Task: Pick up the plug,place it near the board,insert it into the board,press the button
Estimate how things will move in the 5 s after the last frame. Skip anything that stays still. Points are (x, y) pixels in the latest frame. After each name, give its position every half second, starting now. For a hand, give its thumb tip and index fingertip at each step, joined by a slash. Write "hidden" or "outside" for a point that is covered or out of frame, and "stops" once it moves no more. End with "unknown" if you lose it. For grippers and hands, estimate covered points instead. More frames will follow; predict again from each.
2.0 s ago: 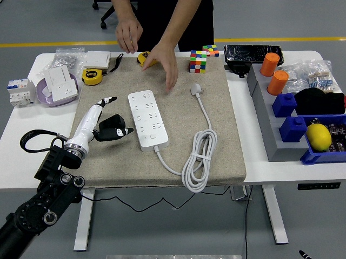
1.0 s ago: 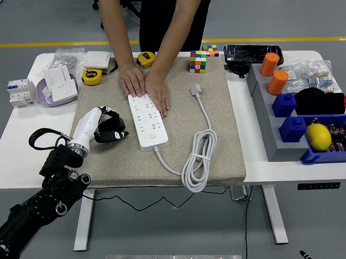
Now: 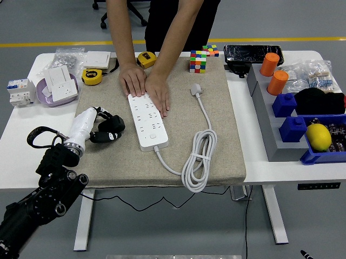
black power adapter plug: (111, 126) (112, 124) (117, 115) (129, 111) (129, 112) (127, 115) (127, 118) stops
left robot hand: (121, 135)/(112, 117) (122, 132)/(111, 115) (126, 125)/(116, 107) (137, 120)/(131, 101) (136, 122)/(132, 103) (135, 125)/(130, 105) (135, 127)/(131, 107) stops

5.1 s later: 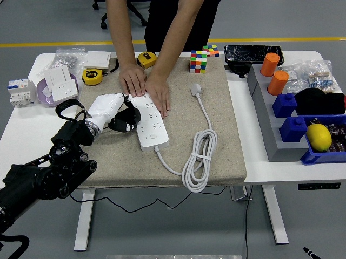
left robot hand: (136, 126)/(133, 107) (136, 126)/(133, 107) (136, 126)/(134, 106) (136, 125)/(135, 106) (135, 123)/(136, 103) (137, 123)/(139, 100) (141, 122)/(144, 97) (132, 116)/(132, 97) (114, 109)/(107, 105) (134, 116)/(125, 111) (142, 118)/(131, 110)

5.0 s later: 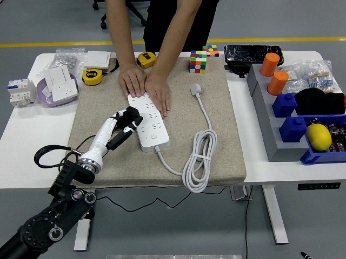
left robot hand: (142, 118)/(131, 110) (151, 119)/(139, 107) (157, 121)/(143, 108) (162, 126)/(147, 109) (170, 128)/(154, 108) (181, 127)/(167, 103) (178, 147)/(171, 121) (156, 149)/(161, 129) (152, 150)/(158, 133) (150, 151)/(157, 137) (150, 151)/(157, 137)

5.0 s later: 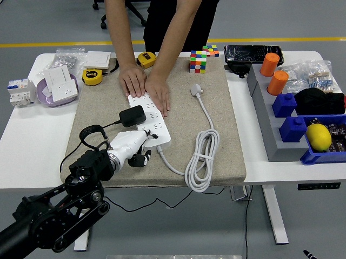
left robot hand: (150, 151)/(157, 137) (152, 124)/(158, 112) (156, 95)/(150, 76) (157, 108)/(139, 71) (163, 136)/(161, 106) (160, 147)/(167, 125) (152, 152)/(159, 131) (150, 155)/(158, 134) stops

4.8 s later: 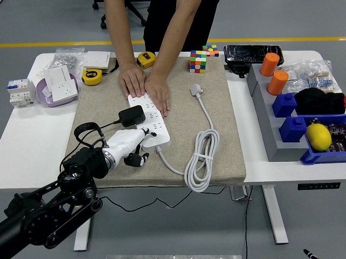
black power adapter plug: (132, 116) (132, 116) (132, 116) (132, 116) (132, 116) (132, 116) (132, 116) (132, 116) (131, 116) (127, 110) (114, 114)
left robot hand: (148, 154)/(156, 135) (148, 156)/(156, 136) (151, 147)/(158, 128) (163, 103)/(163, 90) (155, 97)/(140, 77) (149, 116)/(137, 91) (142, 123)/(135, 102) (141, 123)/(134, 105) (140, 123)/(132, 106) (137, 116)/(128, 99) (124, 120)/(115, 104)

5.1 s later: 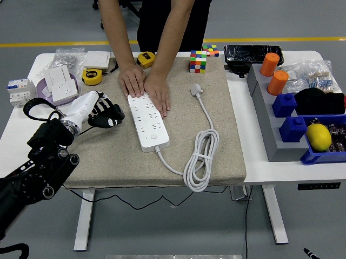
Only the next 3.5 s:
black power adapter plug: (111, 115) (114, 120) (110, 123) stops
left robot hand: (121, 121)/(112, 105) (123, 126)/(115, 110) (124, 124)/(114, 111) (111, 93)/(98, 80) (68, 69)/(57, 57) (39, 81)/(44, 80) (71, 104)/(69, 108) (80, 108)/(77, 108)
human hand on the left: (145, 82)/(142, 94) (136, 69)/(133, 74) (164, 12)/(169, 18) outside outside outside outside outside
human hand on the right: (145, 91)/(163, 117) (130, 93)/(164, 115) (164, 24)/(174, 29) outside outside outside outside outside

